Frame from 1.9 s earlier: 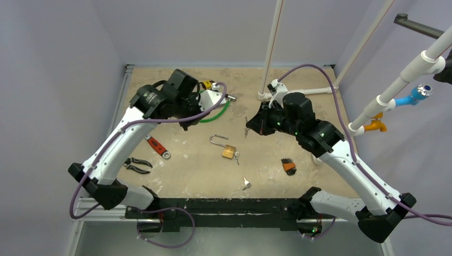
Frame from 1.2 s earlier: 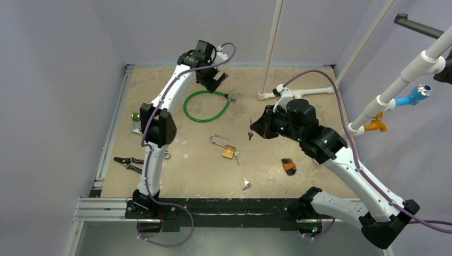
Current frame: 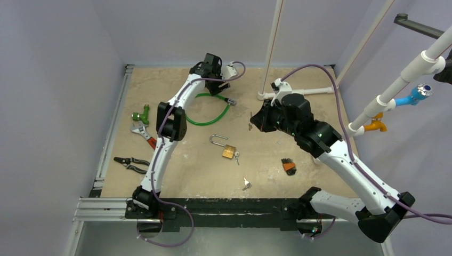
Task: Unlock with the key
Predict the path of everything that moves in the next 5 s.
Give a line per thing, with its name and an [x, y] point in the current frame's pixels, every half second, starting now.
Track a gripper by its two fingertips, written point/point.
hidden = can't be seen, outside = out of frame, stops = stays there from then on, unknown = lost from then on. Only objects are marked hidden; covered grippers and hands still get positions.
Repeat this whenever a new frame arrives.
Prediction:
black-headed keys on a ring: [250, 123] [252, 114] [252, 114] [253, 113] [255, 111] [255, 111] [255, 111] [254, 112] stops
green cable lock: [207, 109] [206, 112] [204, 116] [204, 116] [204, 117] [204, 120] stops
robot's left gripper: [211, 81]/[217, 93] [208, 89]/[212, 94] [205, 66]/[215, 77] [212, 72]/[213, 73] [206, 76]/[206, 77] [209, 81]/[209, 82] [214, 94]/[214, 96] [210, 87]/[209, 95] [214, 96]/[216, 106] [207, 91]/[214, 100] [206, 96]/[216, 105]
robot's right gripper: [252, 119]/[252, 119] [253, 111]/[254, 111] [252, 111]/[253, 111] [254, 109]/[255, 109] stops

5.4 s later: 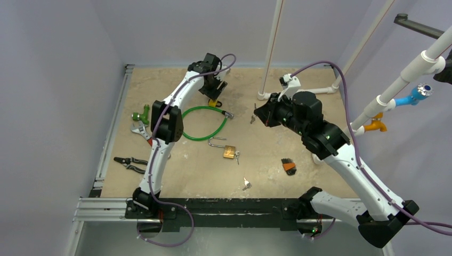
yellow and black padlock: [214, 103] [214, 103] [214, 103] [212, 109] [204, 140] [195, 171] hidden hidden hidden [201, 173] [201, 173]
black-headed keys on a ring: [254, 115] [254, 114] [253, 114] [254, 115] [258, 114] [262, 112] [263, 112] [262, 111] [260, 111] [258, 111] [256, 109]
robot's left gripper: [204, 94]/[214, 101] [206, 97]/[216, 104] [210, 99]/[220, 105] [211, 99]/[216, 103] [212, 100]/[216, 106] [199, 163]/[196, 170] [206, 169]/[199, 173] [217, 158]/[198, 168] [207, 151]/[204, 172] [202, 154]/[207, 172] [202, 152]/[204, 169]
robot's right gripper: [256, 110]/[256, 110] [255, 109]/[256, 109] [254, 110]/[255, 110] [254, 110]/[255, 110] [257, 109]/[257, 109] [265, 106]/[265, 106] [265, 106]/[266, 106] [264, 106]/[264, 106] [262, 106]/[263, 106] [260, 105]/[260, 105] [258, 103]/[258, 103]

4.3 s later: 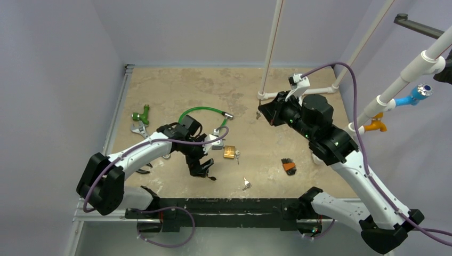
yellow and black padlock: [201, 173] [201, 173] [201, 173] [201, 173] [201, 173] hidden hidden [233, 174] [233, 174] hidden hidden
robot's left gripper: [201, 158]/[205, 176] [202, 148]/[207, 167] [201, 158]/[202, 173] [200, 164]/[202, 177] [211, 164]/[212, 174] [236, 163]/[237, 178] [232, 158]/[236, 175] [235, 162]/[237, 181] [238, 164]/[238, 181] [235, 169]/[235, 178] [230, 164]/[230, 173]

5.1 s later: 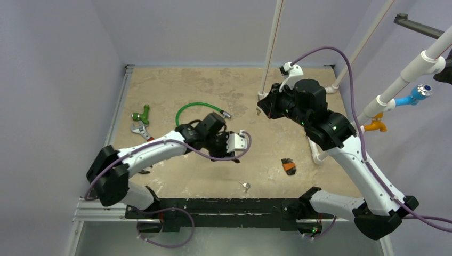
yellow and black padlock: hidden hidden [202, 133] [203, 130] [201, 132] [201, 134] [202, 136] [201, 138] [205, 150] [206, 150] [205, 140]
black-headed keys on a ring: [258, 107] [246, 120] [231, 130] [222, 142] [219, 144] [216, 143] [215, 142] [232, 146] [233, 143] stops
robot's left gripper: [226, 149]/[226, 159] [207, 137]/[205, 150] [207, 126]/[203, 137] [205, 123]/[200, 133] [205, 126]/[200, 134] [205, 131]/[199, 139] [207, 129]/[202, 138] [204, 128]/[204, 136] [209, 141]/[210, 148] [210, 143]/[211, 149] [210, 134]/[206, 146]
robot's right gripper: [259, 102]/[260, 102] [245, 112]/[246, 111] [230, 128]/[231, 127] [223, 141]/[224, 140] [218, 145]/[218, 145] [215, 143]/[215, 142] [215, 144]/[215, 144] [235, 142]/[235, 141] [234, 141]/[234, 140] [234, 140]/[234, 140] [236, 137]/[237, 136]

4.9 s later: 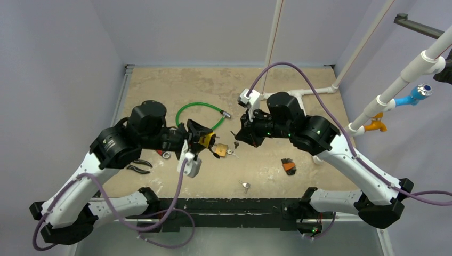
yellow and black padlock: [206, 140] [204, 142] [209, 161] [211, 166] [211, 168] [210, 169] stops
robot's left gripper: [212, 132]/[208, 144] [204, 143]/[201, 153] [212, 159]/[209, 162] [213, 170]/[210, 172] [213, 172]/[211, 174] [213, 176]/[211, 178] [213, 175]/[211, 177] [213, 175]/[211, 177] [213, 175]/[211, 177] [212, 175]/[210, 178] [209, 177]/[209, 178]
robot's right gripper: [236, 137]/[236, 136] [233, 150]/[233, 150] [229, 150]/[230, 149] [228, 161]/[228, 160] [229, 173]/[229, 172] [227, 168]/[227, 167] [225, 170]/[225, 169] [224, 171]/[224, 170] [223, 171]/[223, 170] stops

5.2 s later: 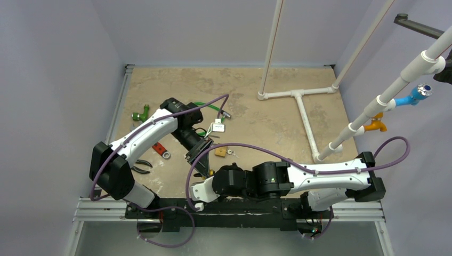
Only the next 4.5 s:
robot's left gripper: [209, 176]/[209, 178] [209, 177]/[210, 177] [213, 171]/[212, 174] [216, 167]/[211, 173] [218, 165]/[212, 171] [218, 166]/[212, 172] [218, 170]/[211, 176] stops

